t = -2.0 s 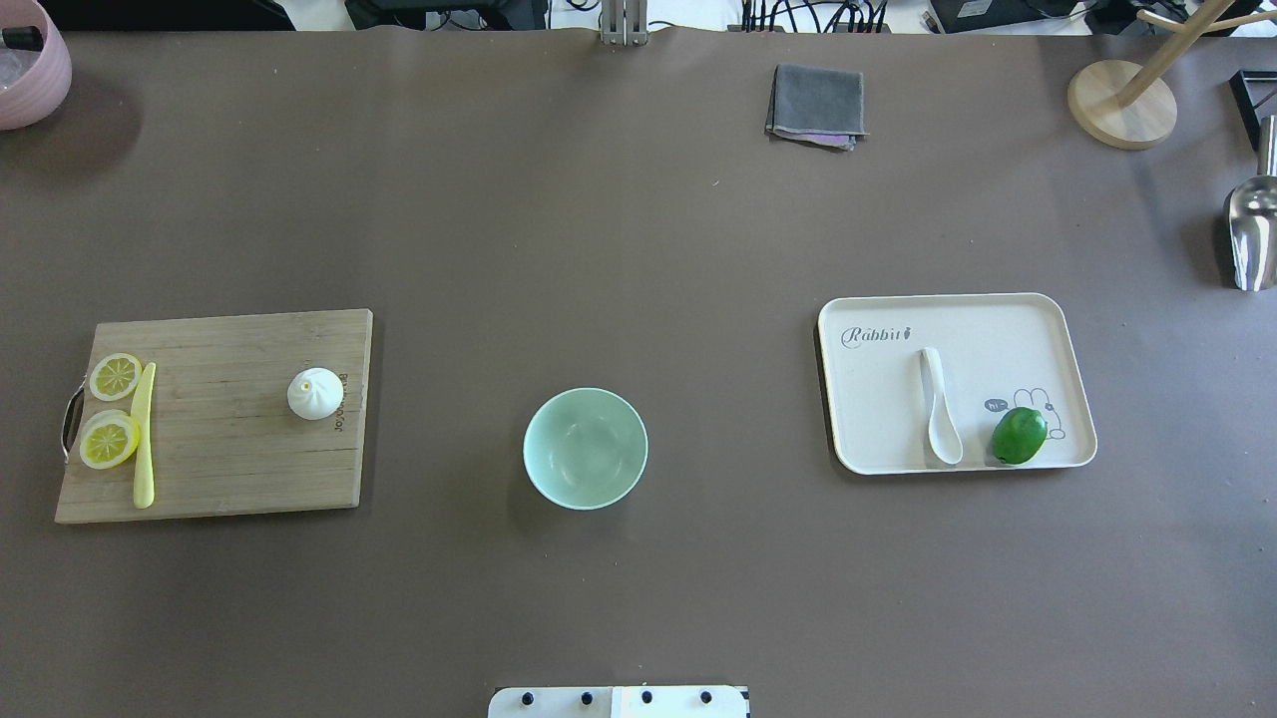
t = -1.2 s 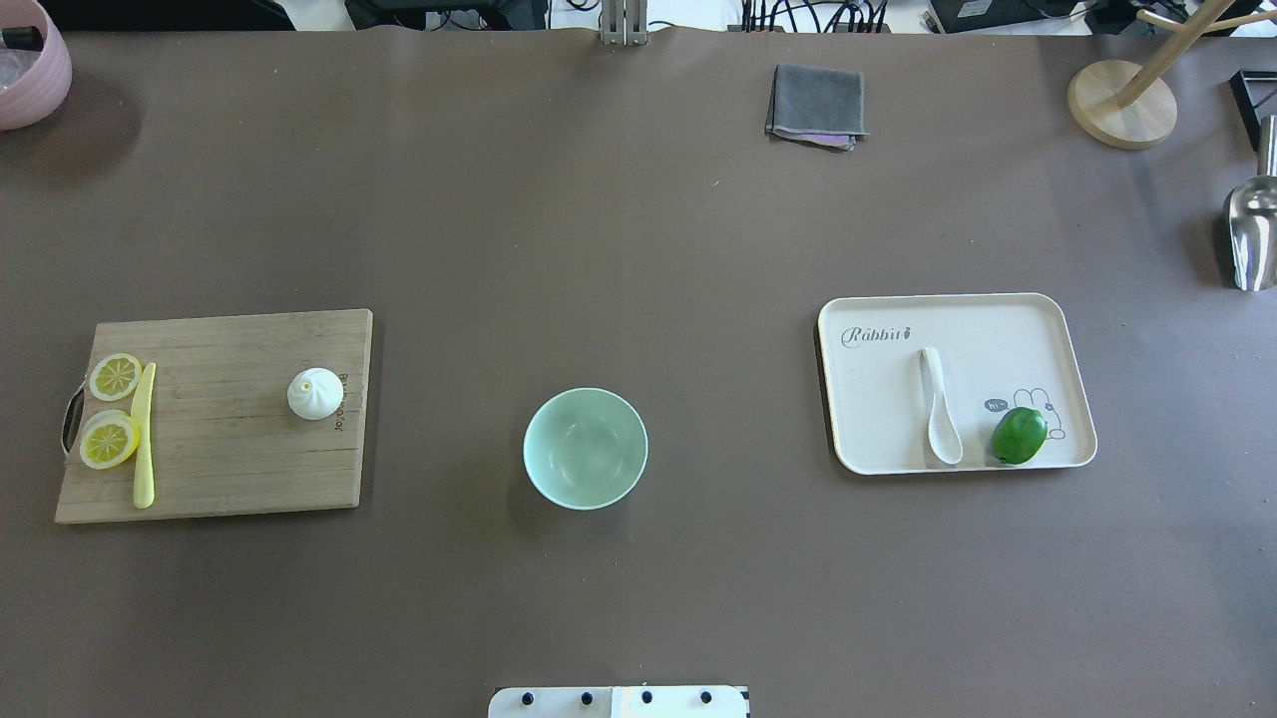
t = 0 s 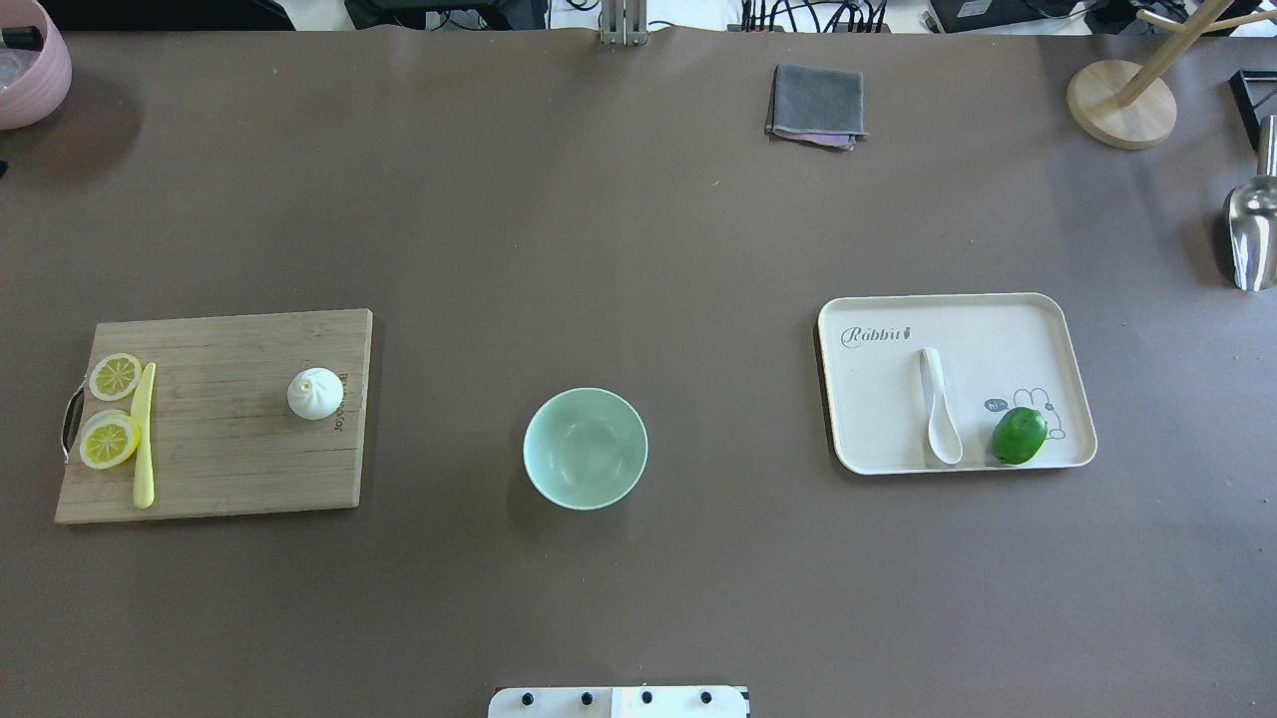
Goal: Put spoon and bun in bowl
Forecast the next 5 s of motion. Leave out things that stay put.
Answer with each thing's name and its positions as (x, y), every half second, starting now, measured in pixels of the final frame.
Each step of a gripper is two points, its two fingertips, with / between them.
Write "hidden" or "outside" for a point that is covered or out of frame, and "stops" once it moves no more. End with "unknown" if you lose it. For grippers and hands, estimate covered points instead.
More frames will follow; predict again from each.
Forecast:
white steamed bun: (315, 393) (315, 393) (315, 393) (315, 393) (315, 393) (316, 393) (327, 392) (380, 370) (479, 405) (580, 444) (601, 469)
robot's left gripper: outside/(6, 174) (83, 179)/(140, 211) (234, 268)/(289, 292) (291, 348)/(348, 380) (297, 370)/(354, 404) (287, 376)/(342, 409) (311, 383)/(337, 399) (370, 364)/(383, 372) (494, 353)/(509, 360) (583, 438)/(603, 448) (567, 438)/(617, 462)
robot's right gripper: outside (1177, 268)/(1264, 263) (1074, 290)/(1156, 299) (1054, 298)/(1136, 308) (1053, 299)/(1135, 308) (1053, 299)/(1135, 308) (1053, 299)/(1135, 308) (1053, 298)/(1134, 307) (1053, 298)/(1135, 308) (1052, 298)/(1134, 308) (1044, 292)/(1126, 301)

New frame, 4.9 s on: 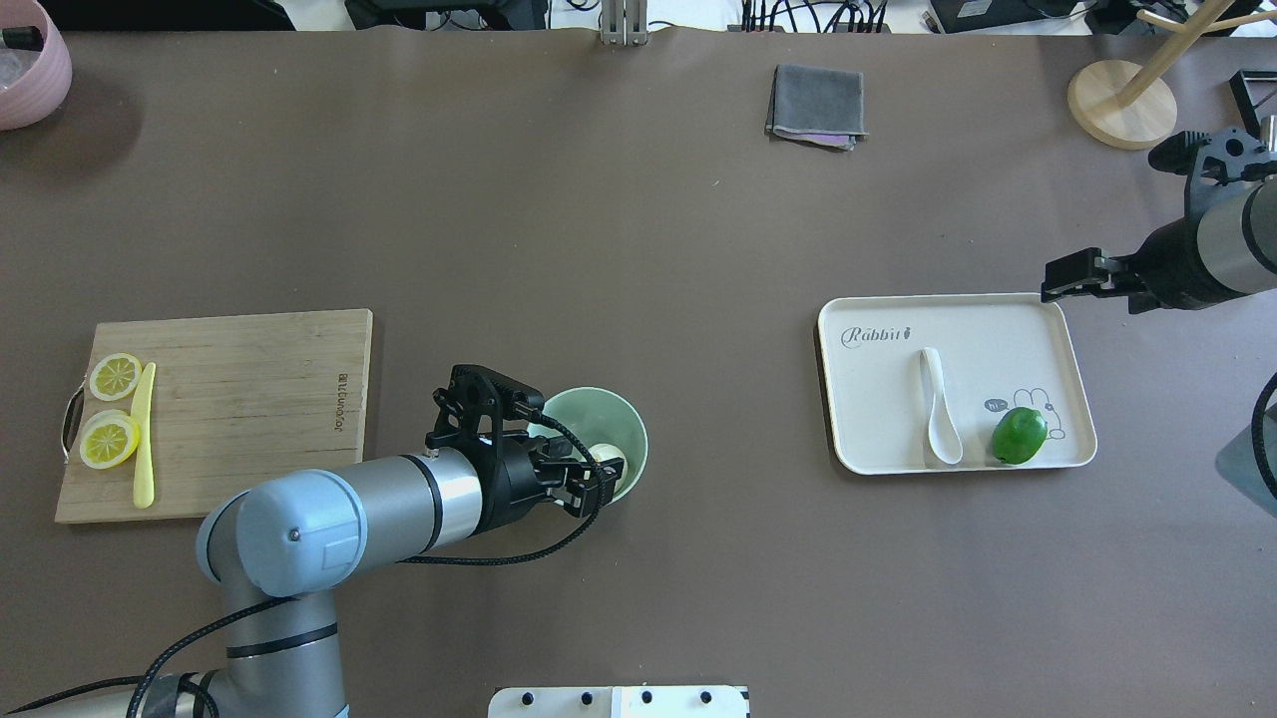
white soup spoon: (940, 409) (940, 409) (940, 409) (940, 409) (940, 409) (940, 409) (938, 408) (859, 394) (780, 379) (686, 381) (634, 392)
robot's left gripper: (574, 444)/(615, 464) (541, 390)/(605, 417) (380, 277)/(439, 305) (279, 253)/(337, 285) (269, 257)/(327, 289) stops
robot's right gripper: (1046, 294)/(1128, 303) (1021, 288)/(1102, 300) (950, 333)/(1029, 343) (925, 367)/(987, 371) (919, 379)/(963, 382) (919, 388)/(958, 391) (924, 390)/(952, 392) (911, 381)/(925, 382) (828, 342)/(841, 346) (688, 357)/(700, 365) (616, 377)/(626, 386)

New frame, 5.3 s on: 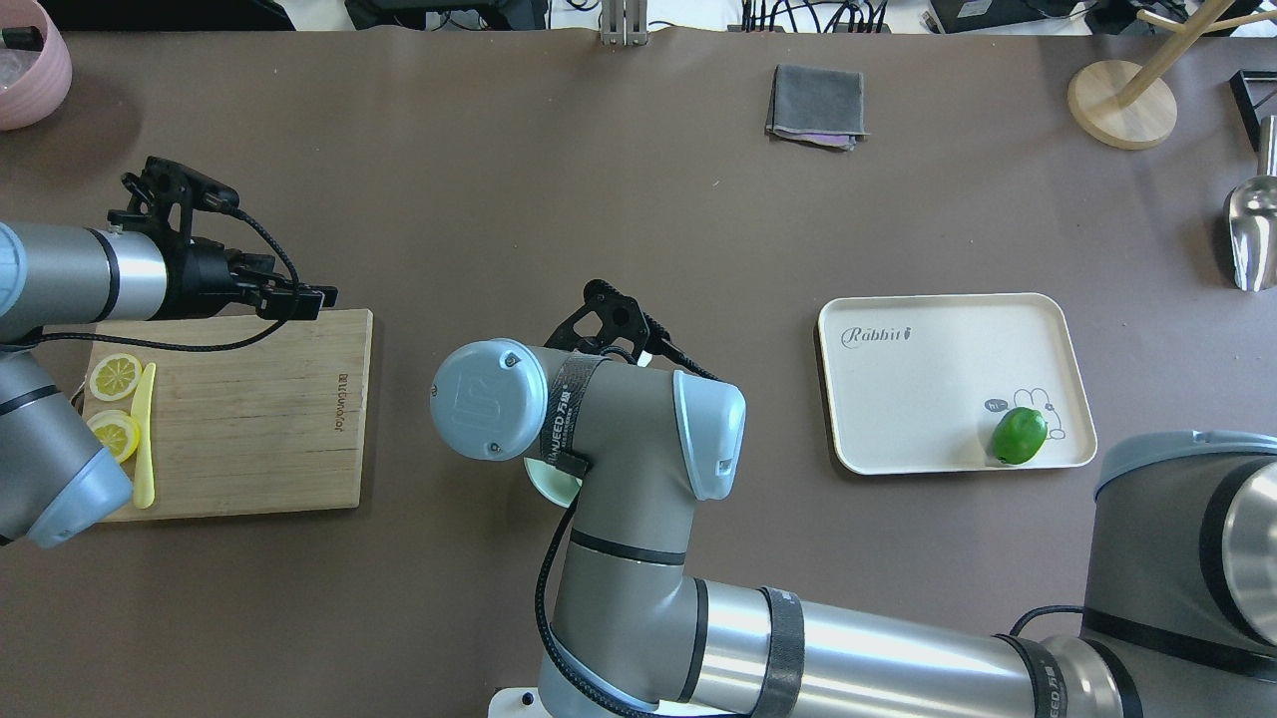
robot's left gripper: (275, 266)/(333, 297) (277, 266)/(335, 296) (275, 268)/(333, 298) (206, 255)/(265, 282) outside/(22, 216) outside outside outside stops
robot's right gripper: (611, 388)/(622, 396) (602, 397)/(617, 409) (584, 352)/(653, 394) (792, 271)/(883, 289) (1025, 247)/(1117, 239) (1247, 271)/outside outside outside outside outside outside

